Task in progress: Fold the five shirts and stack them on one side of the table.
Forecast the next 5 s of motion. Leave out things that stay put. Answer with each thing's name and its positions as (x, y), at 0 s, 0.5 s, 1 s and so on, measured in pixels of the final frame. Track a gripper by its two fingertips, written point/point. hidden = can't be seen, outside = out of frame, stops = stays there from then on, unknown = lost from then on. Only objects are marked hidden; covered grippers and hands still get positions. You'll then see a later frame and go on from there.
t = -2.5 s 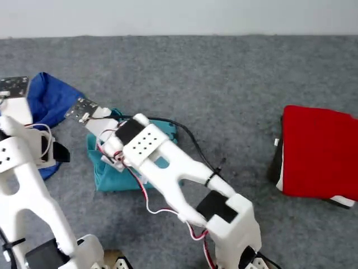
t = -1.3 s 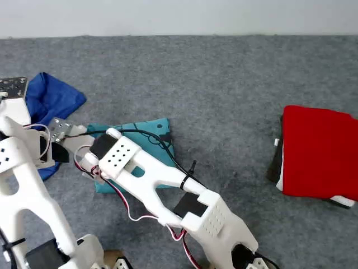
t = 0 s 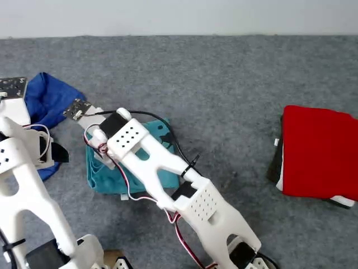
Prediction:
teal folded shirt: (132, 157) (132, 157) (132, 157) (132, 157) (132, 157) (131, 159) (131, 159) (162, 139) (195, 121) (236, 109) (286, 109)
right gripper: (110, 155)/(113, 151) (103, 176)/(106, 172) (95, 166)/(102, 157) (127, 157)/(141, 145) (149, 154)/(166, 140) (149, 155)/(157, 149) (151, 153)/(156, 150) (185, 133)/(189, 131) (221, 116)/(226, 115) (265, 105)/(270, 106) (307, 101)/(312, 103)

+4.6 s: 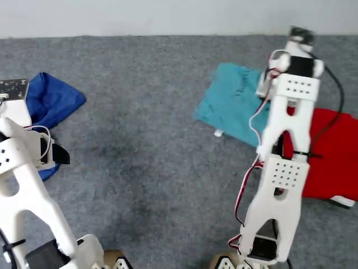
teal folded shirt: (245, 108) (296, 109) (320, 119) (326, 134) (332, 149) (329, 148) (325, 160) (329, 167) stops
red folded shirt: (322, 153) (324, 155) (324, 159) (323, 164) (321, 170) (321, 172) (321, 176) (322, 178) stops
left gripper: (69, 163)/(69, 157) (69, 163)/(69, 157) (73, 164)/(73, 158) (79, 165)/(79, 159) (85, 166)/(85, 161) stops
right gripper: (274, 105)/(279, 106) (316, 100)/(320, 102) (338, 110)/(341, 113) (347, 131)/(349, 135) (356, 153)/(356, 157) (350, 161)/(353, 165) (345, 176)/(348, 180) (348, 183)/(352, 187) (347, 179)/(357, 191) (336, 160)/(350, 171) (314, 138)/(328, 146)

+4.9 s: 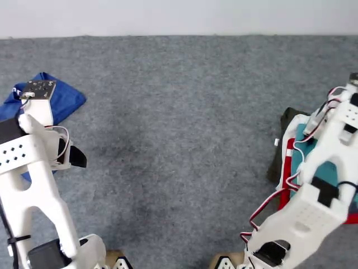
blue shirt: (37, 124) (37, 124) (37, 124) (36, 124) (44, 121) (57, 114) (70, 108) (135, 130) (199, 152) (181, 161) (156, 165)
left gripper: (86, 166)/(86, 161) (80, 164)/(80, 158) (38, 142)/(43, 149) outside outside outside (66, 77)/(70, 77) (127, 108)/(131, 110) (188, 140)/(192, 143) (151, 151)/(155, 153) (112, 157)/(123, 164)
right gripper: (313, 139)/(327, 147) (319, 136)/(332, 143) (319, 138)/(332, 145) (317, 140)/(330, 147) (313, 145)/(327, 151) (307, 152)/(321, 159) (300, 160)/(316, 166) (299, 164)/(314, 169) (297, 167)/(312, 173) stops

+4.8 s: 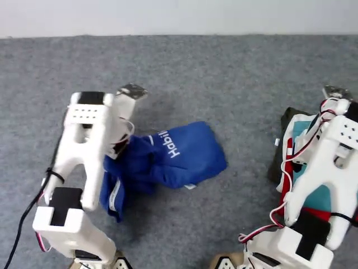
blue shirt: (158, 164) (154, 166) (154, 166) (154, 166) (154, 166) (154, 166) (153, 166) (153, 166) (150, 166) (146, 166) (144, 167)
left gripper: (114, 154)/(119, 156) (110, 163)/(130, 177) (115, 137)/(136, 143) (115, 153)/(134, 161) (115, 169)/(132, 178) (114, 181)/(128, 191) (112, 176)/(122, 182) (110, 171)/(115, 174) (99, 159)/(105, 161) (89, 150)/(95, 152) (81, 154)/(86, 155)
right gripper: (296, 168)/(312, 174) (296, 168)/(312, 174) (296, 168)/(312, 174) (295, 171)/(311, 176) (293, 173)/(309, 179) (292, 175)/(308, 180) (292, 175)/(308, 180) (292, 175)/(308, 180) (267, 169)/(284, 170) (236, 162)/(255, 157) (209, 167)/(229, 156)

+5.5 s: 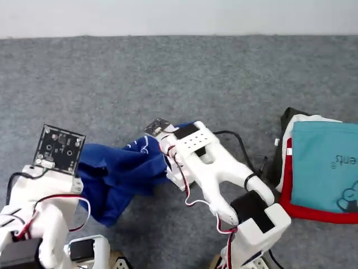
blue shirt: (142, 167) (142, 167) (141, 167) (138, 167) (134, 148) (128, 158) (124, 177) (133, 170) (135, 156) (136, 158) (142, 157)
left gripper: (74, 165)/(79, 167) (74, 166)/(79, 168) (74, 166)/(79, 168) (70, 160)/(75, 162) (29, 114)/(38, 118) (4, 126)/(10, 129) (0, 163)/(0, 165) (0, 137)/(0, 140) (0, 109)/(0, 113) (0, 112)/(3, 116) (0, 87)/(6, 92)
right gripper: (183, 179)/(204, 163) (183, 174)/(194, 164) (185, 166)/(189, 163) (195, 145)/(200, 143) (233, 118)/(240, 116) (260, 116)/(270, 113) (281, 124)/(294, 121) (288, 126)/(301, 124) (281, 128)/(291, 127) (278, 127)/(288, 125) (266, 119)/(275, 117)

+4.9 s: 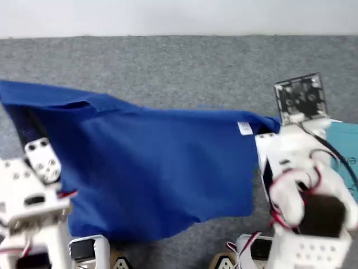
blue shirt: (144, 161) (132, 139) (124, 154) (130, 174) (138, 152) (148, 150) (155, 140) (161, 131) (164, 136) (164, 142) (164, 152)
left gripper: (0, 90)/(7, 94) (0, 78)/(3, 82) (0, 137)/(0, 140) (0, 146)/(0, 149) (3, 87)/(5, 92) (18, 77)/(27, 80) (35, 66)/(43, 69) (49, 55)/(57, 58) (67, 65)/(73, 68) (85, 81)/(90, 84) (92, 124)/(96, 127)
right gripper: (268, 124)/(277, 123) (257, 96)/(265, 95) (280, 106)/(291, 105) (278, 125)/(290, 123) (262, 111)/(271, 109) (254, 102)/(262, 100) (254, 82)/(261, 81) (251, 65)/(257, 64) (242, 75)/(248, 74) (240, 78)/(245, 77) (242, 92)/(247, 91)

